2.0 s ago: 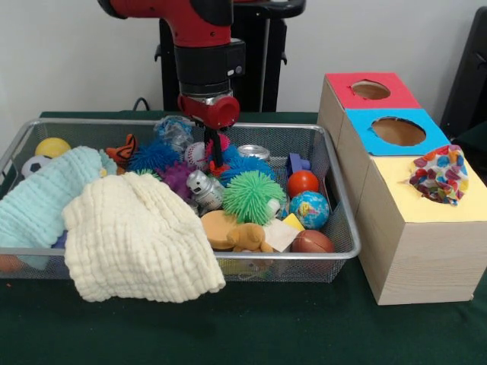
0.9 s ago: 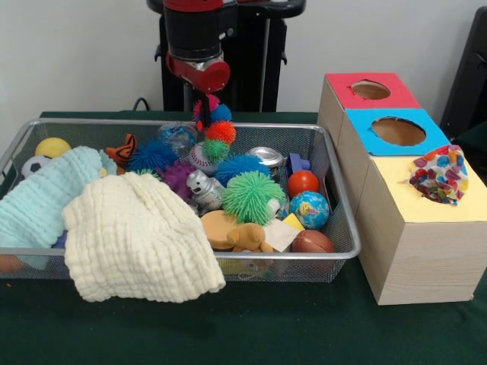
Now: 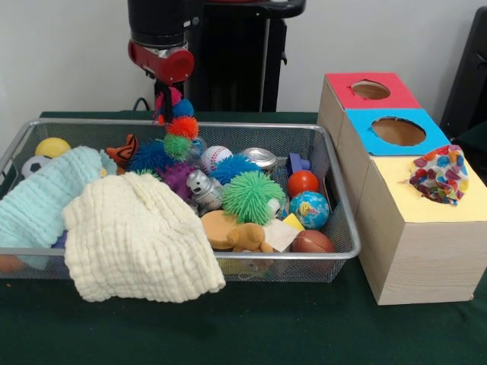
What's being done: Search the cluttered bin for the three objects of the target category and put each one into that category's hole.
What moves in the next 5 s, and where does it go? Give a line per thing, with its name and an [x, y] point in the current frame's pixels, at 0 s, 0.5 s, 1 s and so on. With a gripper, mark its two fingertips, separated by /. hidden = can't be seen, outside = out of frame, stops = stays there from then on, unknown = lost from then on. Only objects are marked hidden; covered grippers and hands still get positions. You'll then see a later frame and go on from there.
multicolored spiky caterpillar toy: [177, 122] [211, 131] [240, 146] [255, 154] [263, 151] [265, 147] [263, 144] stops
crushed dark can with silver top: [259, 162] [260, 162] [264, 162] [277, 165] stops
gripper: [159, 116]/[159, 116] [195, 124]/[195, 124] [226, 143]/[226, 143] [259, 167]/[251, 164] [269, 169]/[251, 159] [259, 149]/[242, 139] [243, 154]/[226, 143] [219, 165]/[202, 153] [176, 172]/[162, 159] [143, 200]/[129, 188] [126, 208]/[118, 202]

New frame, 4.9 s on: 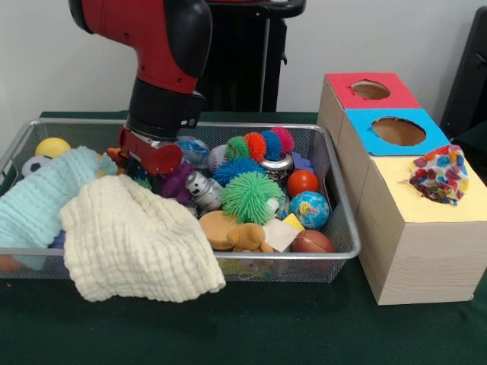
green puffer ball with eyes: [140, 196] [135, 197] [154, 177] [173, 155] [199, 138] [245, 143] [275, 153] [282, 176] stops
purple rubber toy: [177, 182] [177, 182] [185, 176] stops
gripper: [138, 210]/[123, 199] [115, 207]/[115, 207] [137, 193]/[137, 193] [171, 136]/[171, 136] [188, 121]/[188, 121] [242, 126]/[242, 126] [274, 140]/[266, 135] [281, 145]/[264, 134] [249, 117]/[234, 105] [197, 114]/[184, 102] [161, 140]/[150, 131]

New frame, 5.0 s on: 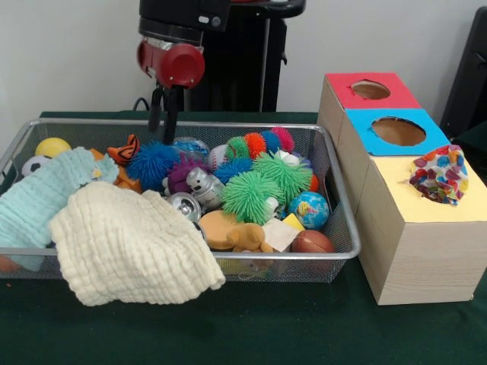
gripper: [161, 141]/[149, 132] [186, 165]/[171, 157] [231, 189]/[211, 180] [245, 233]/[222, 223] [242, 263]/[220, 252] [243, 266]/[221, 255] [258, 250]/[235, 240] [267, 222]/[243, 213] [273, 234]/[252, 224] [265, 243]/[246, 231] [265, 240]/[247, 228]

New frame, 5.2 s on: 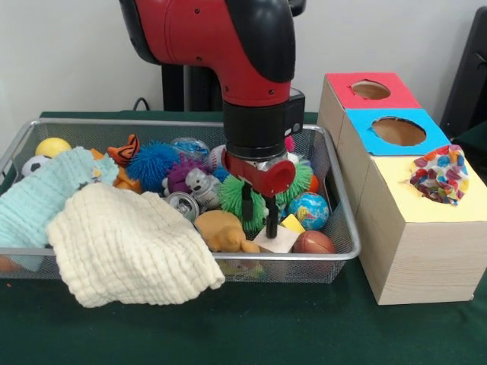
green puffer ball with eyes: [247, 200] [241, 196] [236, 204] [225, 215] [225, 216] [224, 217] [223, 218] [223, 219] [224, 219] [227, 222] [227, 224]
cream cloth: [131, 247] [127, 247] [120, 246] [111, 245] [108, 243] [103, 237] [104, 237] [107, 238] stops
light blue cloth: [48, 202] [47, 201] [45, 198] stops
silver robot toy: [205, 189] [198, 192] [190, 200] [187, 207] [186, 208] [188, 208] [189, 207] [190, 207] [191, 208] [199, 207] [222, 191]
purple rubber toy: [186, 176] [182, 176] [181, 178] [186, 179] [188, 179] [190, 179] [191, 179] [192, 179] [196, 180] [200, 184] [192, 188]
crushed gold and silver can: [180, 208] [173, 208] [165, 206] [162, 205] [156, 200] [145, 190] [149, 180] [161, 166] [175, 155] [180, 165] [162, 170]
blue spiky ball: [153, 165] [152, 165] [150, 165] [150, 165] [150, 165] hidden hidden [173, 150] [186, 148] [186, 155] [172, 158]
gripper: [264, 232]/[246, 220] [221, 216]/[205, 204] [178, 237]/[163, 225] [165, 242]/[148, 230] [152, 231]/[133, 218] [140, 222]/[122, 209] [143, 209]/[126, 196] [151, 180]/[142, 165] [171, 178]/[165, 163] [176, 201]/[164, 189] [249, 180]/[227, 171]

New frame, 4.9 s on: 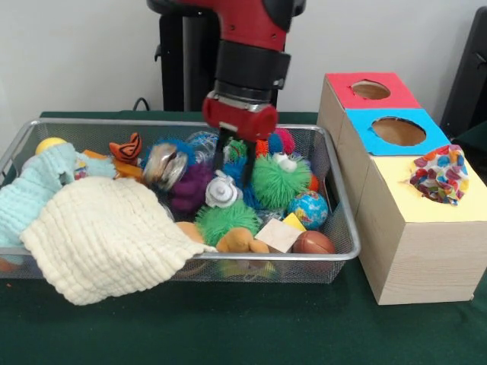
cream cloth: [108, 240] [108, 241] [108, 241] [108, 241] [108, 241] [111, 241] [119, 241] [112, 245] [109, 245] [109, 240] [128, 220]
crushed gold and silver can: [164, 167] [151, 184] stops
gripper: [238, 183]/[217, 174] [258, 170]/[236, 160] [205, 158]/[185, 147] [146, 158]/[124, 146] [68, 166]/[48, 153] [46, 197]/[33, 183] [85, 210]/[72, 197] [69, 225]/[57, 210] [53, 239]/[52, 239] [57, 234]/[57, 234] [108, 161]/[108, 161]

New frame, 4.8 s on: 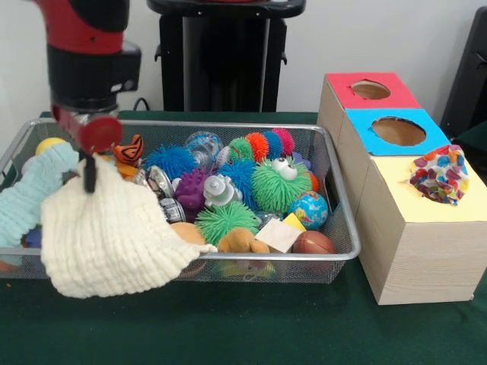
cream cloth: [114, 233] [160, 193] [195, 187] [205, 190] [207, 194] stops
gripper: [78, 190]/[78, 190] [151, 134]/[151, 134] [189, 136]/[189, 136] [218, 142]/[214, 139] [232, 142]/[216, 129] [212, 119]/[195, 106] [157, 120]/[140, 106] [95, 170]/[82, 154] [104, 191]/[91, 176] [103, 193]/[90, 177] [70, 196]/[56, 179]

